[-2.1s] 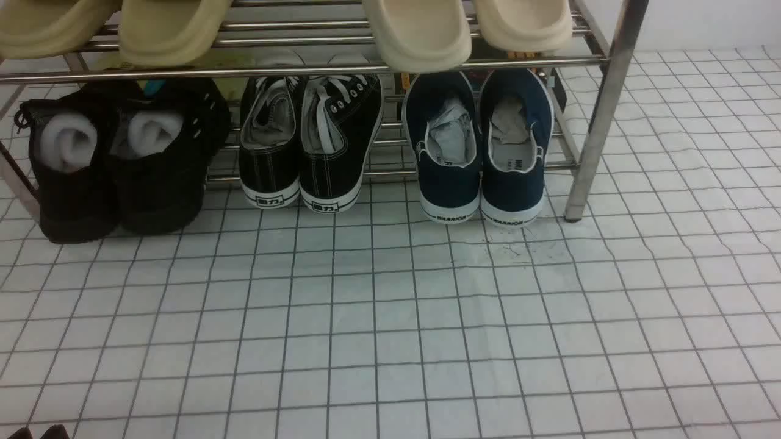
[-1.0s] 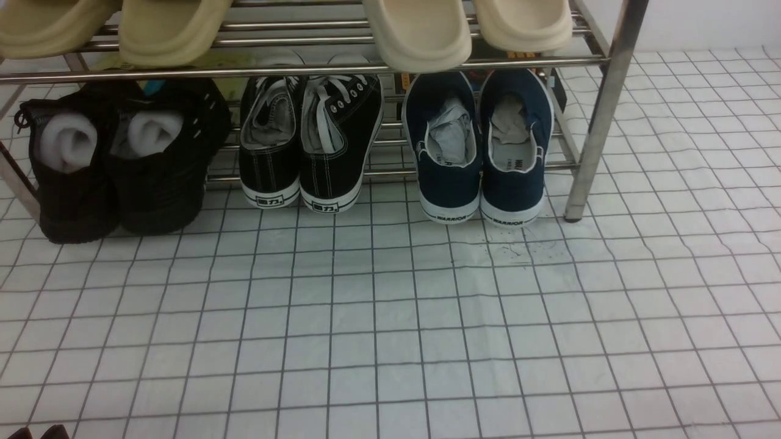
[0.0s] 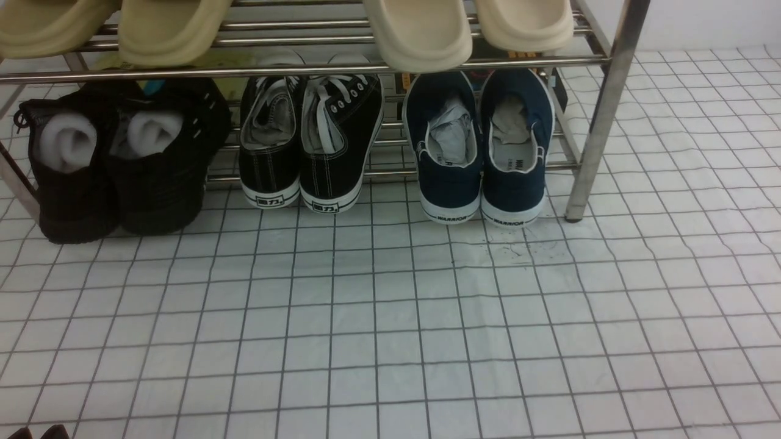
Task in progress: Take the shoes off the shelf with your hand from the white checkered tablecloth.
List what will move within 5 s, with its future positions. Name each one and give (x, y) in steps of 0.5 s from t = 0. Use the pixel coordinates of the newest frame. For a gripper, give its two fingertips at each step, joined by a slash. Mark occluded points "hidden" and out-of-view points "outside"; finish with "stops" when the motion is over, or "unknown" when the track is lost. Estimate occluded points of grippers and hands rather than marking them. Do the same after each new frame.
navy slip-on shoe: (443, 145) (443, 145) (443, 145) (443, 146) (444, 148) (451, 168) (459, 235) (460, 308) (462, 307) (463, 316) (463, 316)
navy slip-on shoe: (515, 145) (515, 145) (515, 145) (515, 145) (515, 146) (515, 149) (515, 144) (515, 144) (515, 144) (515, 144) (529, 157)
robot's right gripper: outside (780, 354)/outside (529, 231)/(552, 218) (414, 176)/(449, 156) (413, 188)/(441, 169) (428, 183)/(433, 180) (399, 286)/(404, 281) (420, 345)/(425, 340) (418, 344)/(446, 325) (465, 169)/(504, 153) (477, 185)/(495, 178)

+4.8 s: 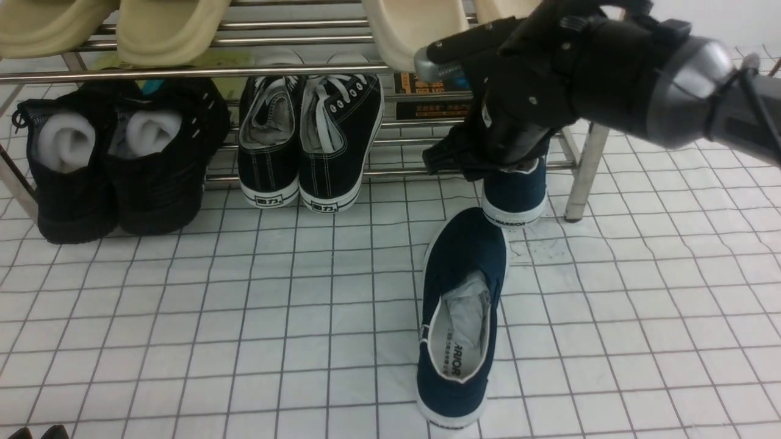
navy slip-on shoe: (515, 145) (551, 175) (569, 232) (564, 289) (549, 298) (548, 312) stops
robot's right gripper: (470, 166)/(502, 156) (520, 195)/(524, 193) (582, 300)/(586, 299) (544, 334)/(549, 333) (519, 335)/(526, 334) (536, 264)/(573, 254) outside (778, 312)/(779, 312) (753, 363)/(754, 362) (748, 397)/(750, 396) outside

